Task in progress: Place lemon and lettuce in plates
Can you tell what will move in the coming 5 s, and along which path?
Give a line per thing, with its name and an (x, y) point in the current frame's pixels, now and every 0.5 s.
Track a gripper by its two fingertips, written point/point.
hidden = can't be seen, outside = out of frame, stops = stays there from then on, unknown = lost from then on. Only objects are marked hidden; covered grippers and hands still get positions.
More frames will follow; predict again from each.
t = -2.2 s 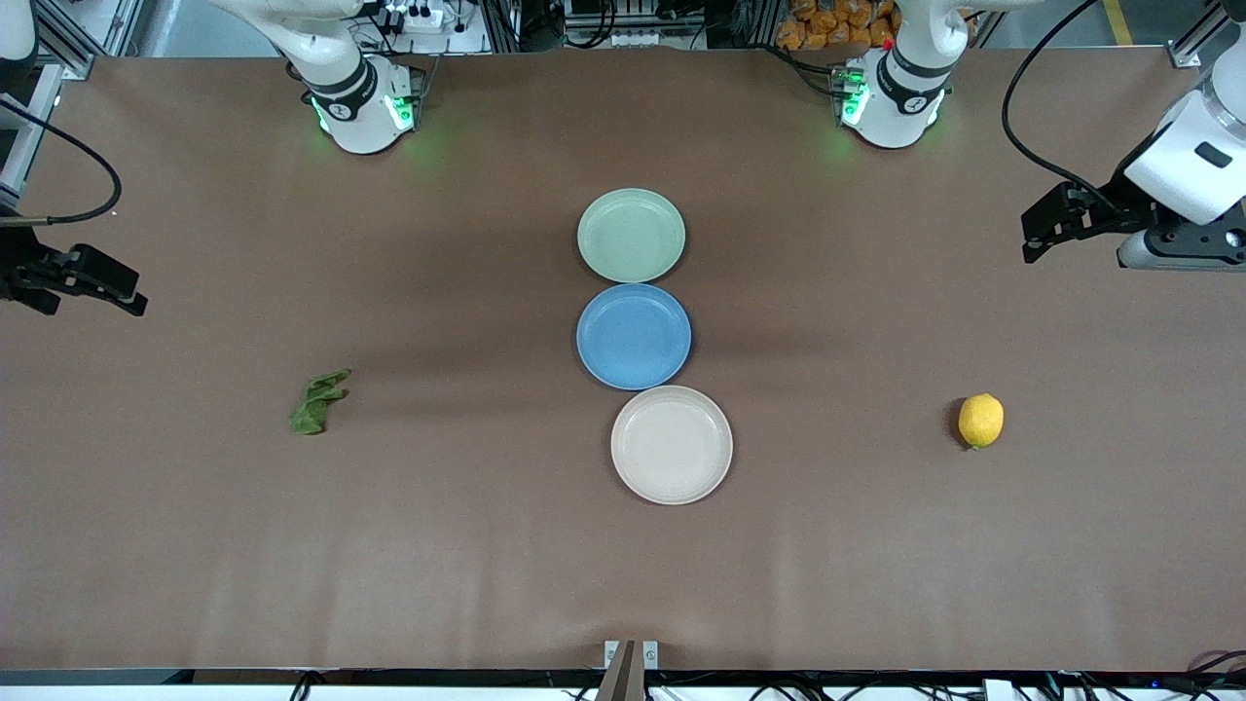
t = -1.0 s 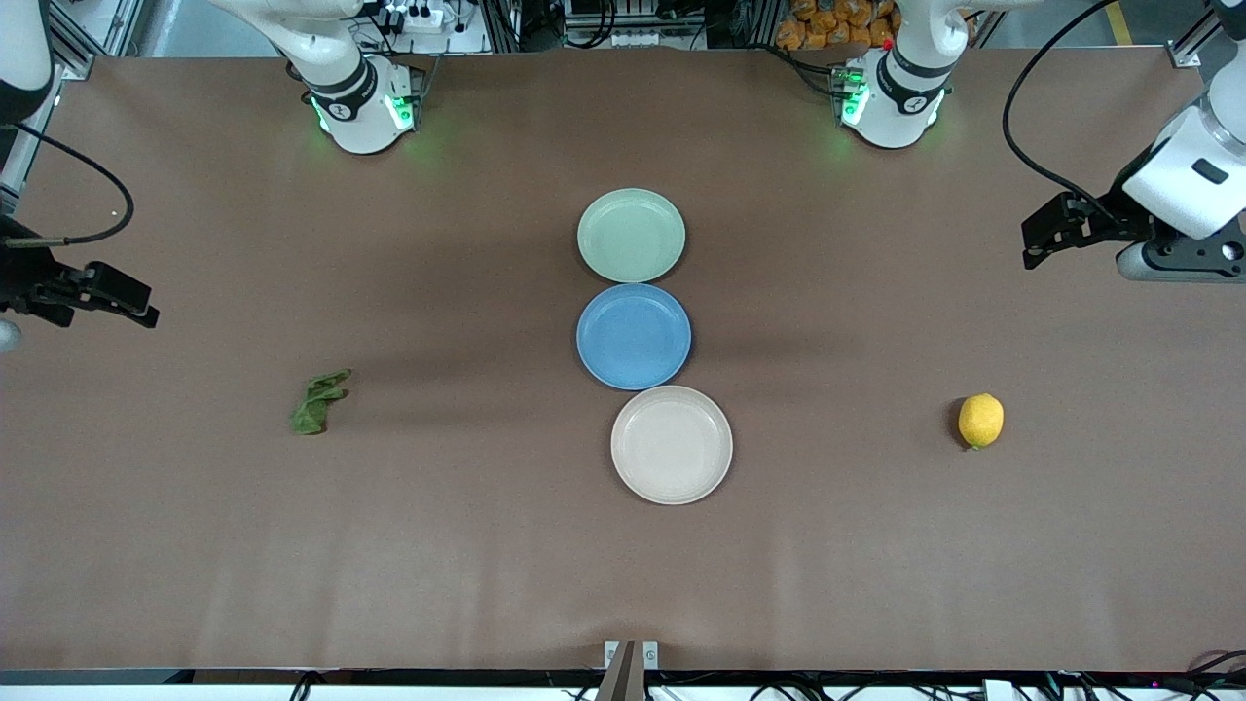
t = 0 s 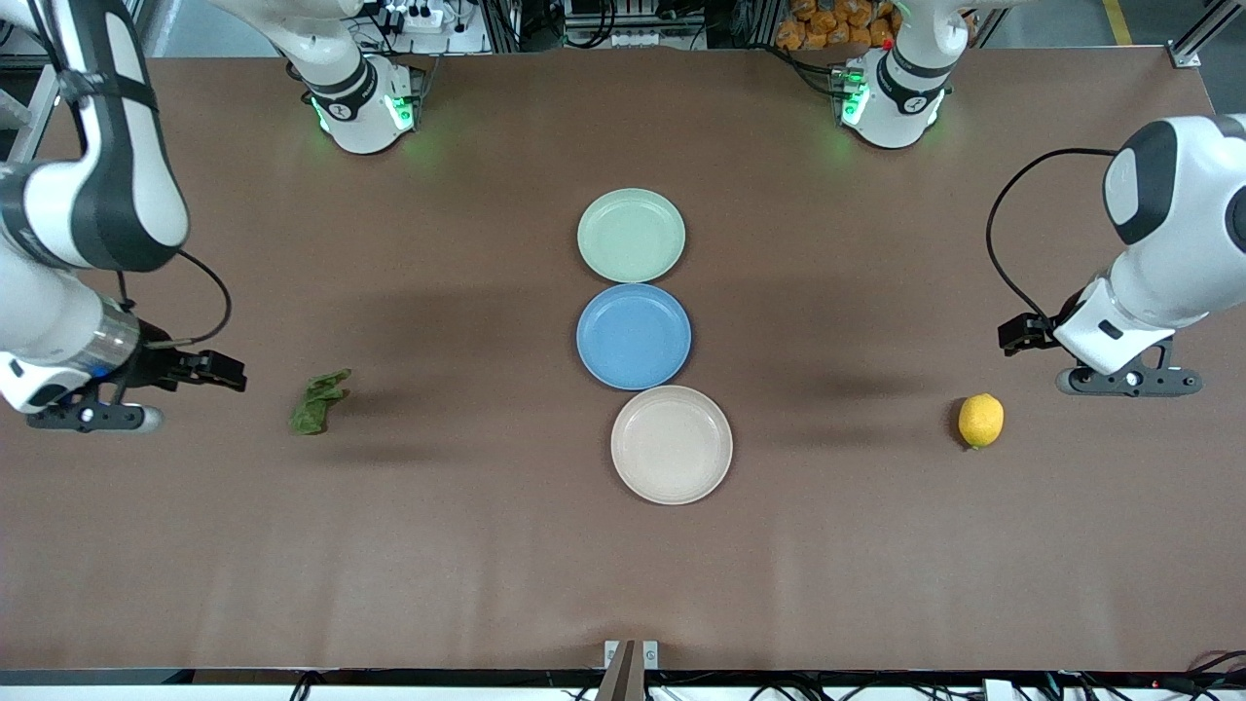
yellow lemon: (981, 421) (981, 421) (981, 421) (981, 420) (981, 420) (981, 419) (972, 441) (919, 448) (845, 446) (772, 444) (726, 437)
robot's left gripper: (1009, 350)/(1079, 351) (1010, 381)/(1075, 387) (984, 400)/(1044, 409) (968, 410)/(1025, 420) (957, 414)/(1013, 424) (958, 415)/(996, 422) (959, 432)/(997, 439) (904, 451)/(942, 453) (823, 448)/(859, 442) (749, 441)/(784, 430) (695, 436)/(728, 425)
robot's right gripper: (175, 383)/(238, 384) (230, 399)/(285, 400) (267, 405)/(317, 406) (288, 404)/(335, 404) (301, 405)/(321, 407) (306, 410)/(307, 410) (303, 408)/(305, 408) (366, 409)/(367, 408) (477, 361)/(478, 360) (579, 278)/(580, 277) (625, 236)/(626, 235)

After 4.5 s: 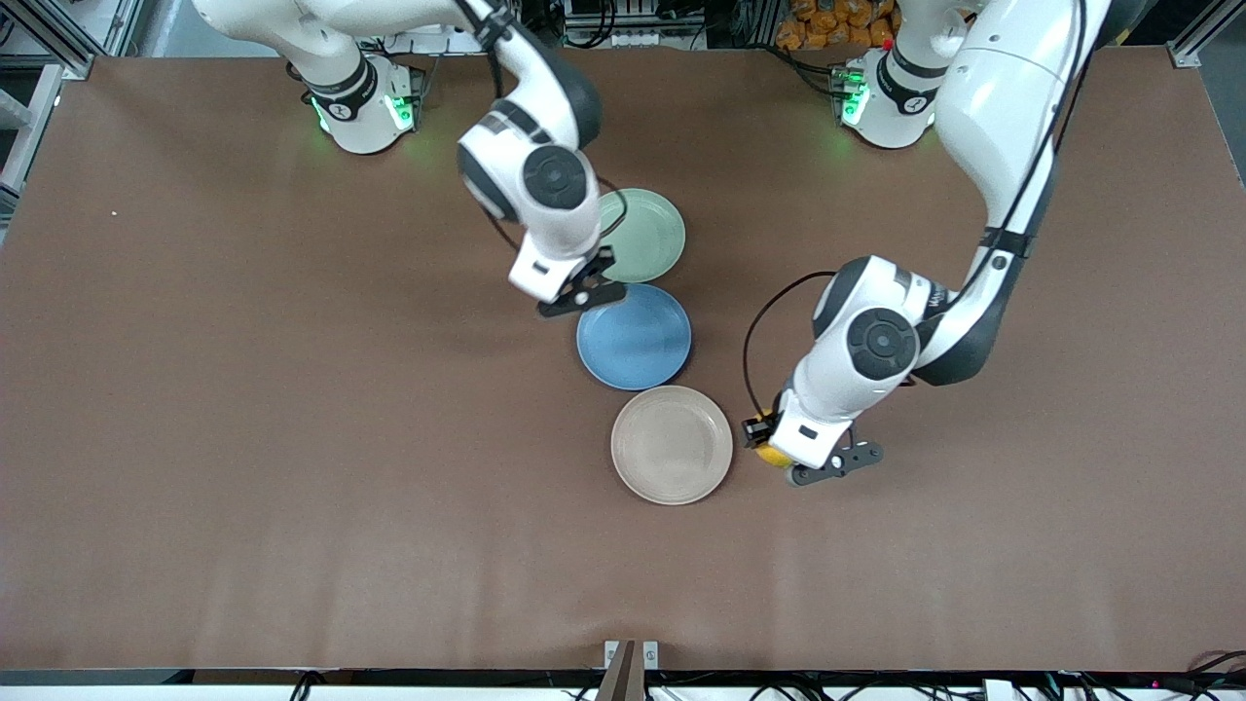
yellow lemon: (775, 444) (729, 437) (692, 433) (688, 435) stops
robot's left gripper: (753, 441)/(789, 430) (698, 438)/(731, 426) (669, 432)/(700, 418) (662, 448)/(706, 425) (722, 481)/(767, 457) (828, 467)/(880, 446) (901, 398)/(958, 384) (946, 332)/(1006, 320) (991, 333)/(1056, 320) (1011, 312)/(1086, 303) (1032, 300)/(1115, 299)
robot's right gripper: (573, 283)/(574, 282) (624, 237)/(625, 236) (629, 232)/(632, 231) (609, 234)/(642, 225) (577, 248)/(625, 234) (538, 256)/(592, 243) (467, 289)/(528, 276) (362, 330)/(427, 319) (252, 357)/(320, 352) (175, 369)/(247, 371) (130, 334)/(207, 339)

